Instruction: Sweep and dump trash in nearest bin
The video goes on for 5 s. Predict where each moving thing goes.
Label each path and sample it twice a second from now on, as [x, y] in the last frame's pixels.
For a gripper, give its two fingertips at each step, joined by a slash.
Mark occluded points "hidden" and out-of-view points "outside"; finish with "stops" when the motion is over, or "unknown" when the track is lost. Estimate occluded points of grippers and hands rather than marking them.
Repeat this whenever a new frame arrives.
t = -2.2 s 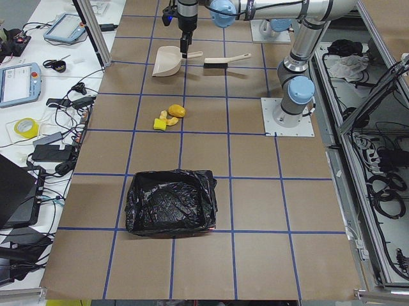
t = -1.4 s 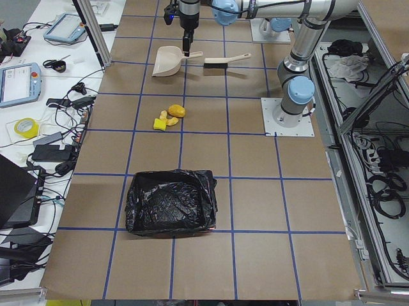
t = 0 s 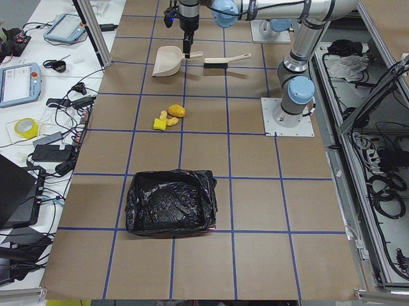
beige dustpan: [171, 61] [171, 61] [171, 61] [171, 61] [171, 61] [171, 61] [171, 61] [171, 61] [171, 61] [170, 58] [166, 53]
robot's left gripper: [187, 59]/[190, 46] [183, 63]/[186, 50] [168, 63]/[171, 50] [158, 54]/[161, 42] [163, 49]/[166, 38] [176, 53]/[181, 43] [184, 60]/[189, 50] [188, 62]/[193, 52] [191, 63]/[195, 55] [193, 62]/[195, 56] [191, 59]/[193, 55]
robot's right gripper: outside outside [204, 3]/outside [217, 19]/[216, 9] [228, 37]/[226, 28] [235, 48]/[232, 39] [233, 56]/[231, 48] [234, 61]/[231, 53] [235, 63]/[232, 56] [238, 64]/[235, 58] [238, 63]/[237, 60]

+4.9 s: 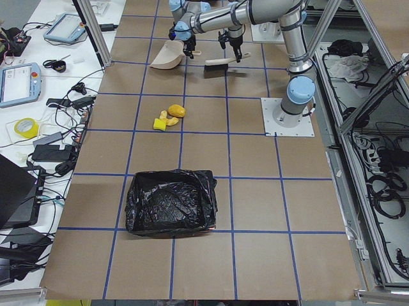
beige dustpan: [170, 55] [156, 50] [138, 65] [126, 85] [134, 113] [145, 126] [156, 137] [166, 147] [165, 145] [164, 142] [164, 141]
hand brush with black bristles: [223, 62] [223, 62] [219, 59] [212, 55] [201, 49] [194, 56] [189, 65] [184, 75] [182, 83] [181, 91] hidden
robot's left gripper: [192, 60]/[194, 56] [180, 57]/[182, 53] [159, 70]/[162, 65] [152, 98]/[156, 94] [153, 133]/[159, 130] [149, 162]/[157, 160] [150, 169]/[158, 169] [149, 170]/[156, 171] [147, 168]/[154, 168] stops
robot's right gripper: [238, 63]/[237, 60] [237, 63]/[236, 60] [235, 62]/[234, 59] [228, 56]/[227, 53] [216, 51]/[216, 48] [205, 53]/[205, 50] [202, 63]/[202, 60] [201, 79]/[201, 76] [197, 86]/[198, 83] [195, 97]/[197, 94] [197, 104]/[198, 101]

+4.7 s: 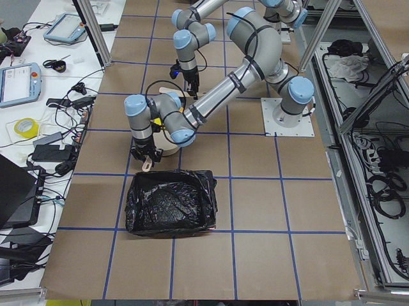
beige dustpan: [164, 141] [164, 141] [164, 141] [164, 141] [164, 141] [164, 141] [164, 141] [164, 141] [163, 140] [159, 139] [155, 137]
hand brush with black bristles: [180, 94] hidden hidden hidden hidden [179, 122] [176, 114] [172, 102] [172, 90] [181, 77] [190, 65]
curved croissant: hidden hidden hidden [161, 128] [160, 131] [158, 137] [158, 138] [158, 138] [158, 138] hidden hidden
robot's left gripper: [147, 166]/[154, 167] [148, 166]/[154, 167] [149, 167]/[153, 167] [150, 167]/[152, 167] [150, 166]/[152, 167] [150, 167]/[152, 167] [150, 166]/[152, 167] [150, 166]/[152, 167] [151, 162]/[153, 162] [154, 156]/[156, 155] [155, 154]/[157, 153]
robot's right gripper: [195, 100]/[197, 97] [196, 107]/[198, 104] [194, 115]/[195, 112] [193, 118]/[194, 116] [193, 124]/[194, 121] [192, 127]/[194, 125] [193, 129]/[194, 128] [192, 118]/[193, 116] [185, 92]/[186, 90] [192, 74]/[193, 71] [204, 64]/[204, 61]

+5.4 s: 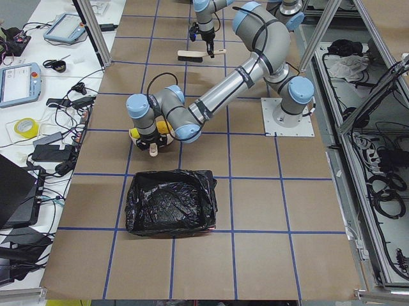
beige dustpan: [151, 135] [147, 132] [139, 139] [131, 147] [146, 168] [171, 196] [171, 204] [170, 211] [166, 207] [156, 190] [140, 156]
hand brush with black bristles: [197, 55] [205, 57] [209, 59] [212, 61] stops
yellow sponge piece: [136, 133] [130, 130] [122, 138] [114, 146] [128, 171] [153, 203] [155, 206] [157, 208] hidden hidden [161, 201]
curved croissant: hidden hidden hidden [125, 143] [140, 163] [164, 192] [166, 196] [168, 200] [160, 196] [155, 194] [155, 194]
orange-yellow oval potato: [163, 127] [158, 123] [150, 126] [142, 128] [153, 147] [174, 172] [176, 181] [178, 190] hidden hidden [175, 192]
robot's left gripper: [155, 150]/[157, 150] [152, 147]/[154, 146] [147, 143]/[149, 143] [146, 154]/[148, 153] [171, 182]/[172, 180] [196, 203]/[198, 201] [204, 219]/[206, 217] [195, 217]/[197, 215] [190, 217]/[193, 215] [184, 199]/[187, 197] [163, 160]/[165, 158]
robot's right gripper: [212, 59]/[212, 56] [220, 59]/[220, 56] [225, 62]/[225, 59] [227, 63]/[227, 60] [227, 64]/[226, 61] [226, 66]/[225, 57] [225, 65]/[223, 55] [217, 62]/[216, 52] [194, 40]/[194, 30] [181, 16]/[182, 8] outside

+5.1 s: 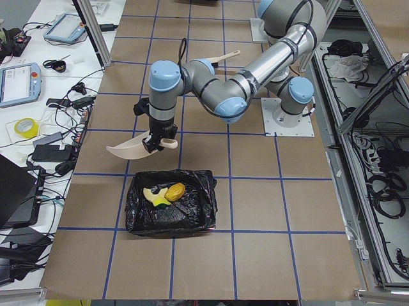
beige dustpan: [136, 147] [131, 118] [135, 86] [142, 77] [149, 69] [157, 60] [161, 59] [164, 58] [166, 58] stops
robot's left gripper: [158, 151]/[160, 149] [151, 119]/[153, 118] [153, 87]/[154, 86] [161, 72]/[162, 71] [167, 63]/[168, 62] [172, 61]/[173, 59] [175, 59]/[176, 58] [178, 59]/[178, 57] [181, 59]/[181, 58] [182, 59]/[183, 54] [180, 58]/[182, 48]

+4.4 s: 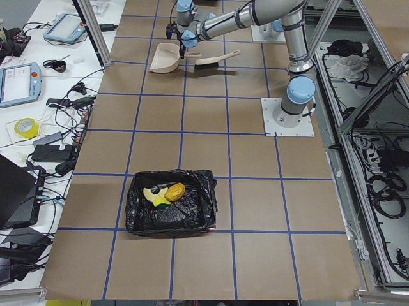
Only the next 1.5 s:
robot's left gripper: [182, 59]/[183, 55] [181, 58]/[183, 48] [169, 62]/[171, 50] [162, 66]/[164, 53]

